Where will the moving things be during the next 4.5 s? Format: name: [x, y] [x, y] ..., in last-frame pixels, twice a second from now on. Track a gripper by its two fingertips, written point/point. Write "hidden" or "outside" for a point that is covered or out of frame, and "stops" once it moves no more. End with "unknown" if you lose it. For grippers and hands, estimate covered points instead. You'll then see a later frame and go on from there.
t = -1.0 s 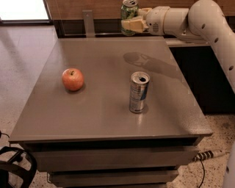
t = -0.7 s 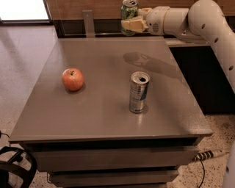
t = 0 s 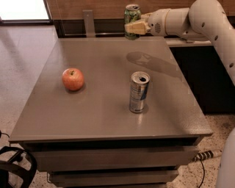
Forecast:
green soda can: [133, 22] [134, 28] [134, 36] [134, 44] [134, 47] stops
robot gripper: [125, 28]/[130, 18] [126, 33]/[131, 25] [127, 41]/[131, 33] [127, 48]/[131, 40] [127, 52]/[131, 44] [127, 52]/[131, 44] [127, 52]/[131, 44] [125, 55]/[131, 43] [121, 59]/[130, 40] [128, 53]/[137, 35]

